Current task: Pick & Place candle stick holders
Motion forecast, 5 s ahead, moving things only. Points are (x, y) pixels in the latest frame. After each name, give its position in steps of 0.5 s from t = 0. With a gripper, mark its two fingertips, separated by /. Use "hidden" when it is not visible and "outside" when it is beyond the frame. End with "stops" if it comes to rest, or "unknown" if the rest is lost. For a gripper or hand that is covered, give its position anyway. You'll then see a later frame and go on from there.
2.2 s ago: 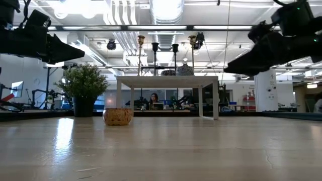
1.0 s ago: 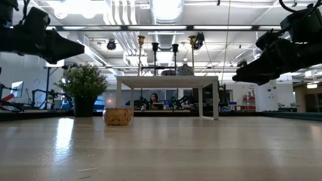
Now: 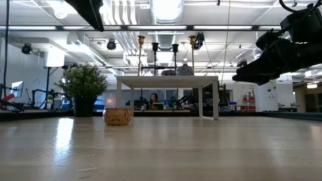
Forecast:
amber glass candle holder: (118, 116) (118, 116) (118, 116) (118, 116) (118, 116) (118, 116) (118, 116) (118, 116) (121, 105) (127, 87) (135, 68)
robot's left gripper: (104, 28)/(101, 25) (119, 39)/(115, 38) (120, 45)/(119, 43) (123, 55)/(119, 51) (124, 76)/(120, 73) (124, 85)/(122, 83) (124, 101)/(121, 102) (122, 113)/(118, 115) (123, 123)/(119, 127) (122, 120)/(118, 123) (140, 74)/(143, 69)

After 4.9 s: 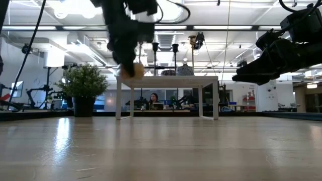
amber glass candle holder: (132, 72) (148, 52) (150, 62) (152, 68) (152, 70) (151, 71) stops
robot's left gripper: (134, 82)/(134, 79) (149, 59)/(156, 53) (149, 66)/(156, 63) (152, 75)/(159, 73) (149, 77)/(156, 75) (149, 78)/(156, 77) (149, 77)/(157, 76) (149, 72)/(158, 71) (146, 52)/(153, 46) (127, 16)/(130, 3) (88, 20)/(83, 1)

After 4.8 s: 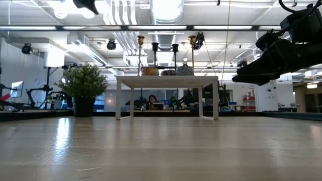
tall gold candlestick holder: hidden hidden hidden hidden hidden hidden hidden (26, 54) (107, 25) (152, 28) (167, 45)
robot's left gripper: (102, 12)/outside (80, 51)/(71, 33) (32, 107)/(7, 81) (49, 68)/outside (33, 74)/outside (2, 72)/outside outside outside (116, 10)/(116, 10) (159, 22)/(159, 22) (170, 46)/(170, 46)

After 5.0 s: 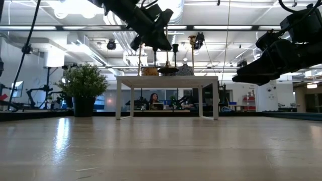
robot's left gripper: (170, 46)/(170, 46) (167, 45)/(167, 45) (166, 47)/(166, 47) (170, 56)/(170, 56) (168, 57)/(169, 57) (167, 59)/(168, 59) (165, 60)/(171, 59) (160, 58)/(170, 55) (148, 29)/(155, 22) outside outside

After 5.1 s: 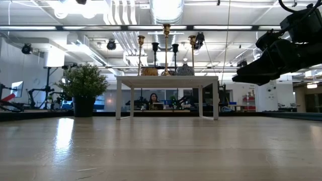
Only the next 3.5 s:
robot's left gripper: outside (83, 18)/(77, 7) (85, 51)/(79, 46) stops
robot's right gripper: (235, 73)/(232, 80) (235, 73)/(232, 81) (235, 73)/(232, 81) (235, 73)/(232, 80) (238, 63)/(233, 72) (256, 47)/(245, 62) (258, 38)/(246, 53) (257, 43)/(245, 58)

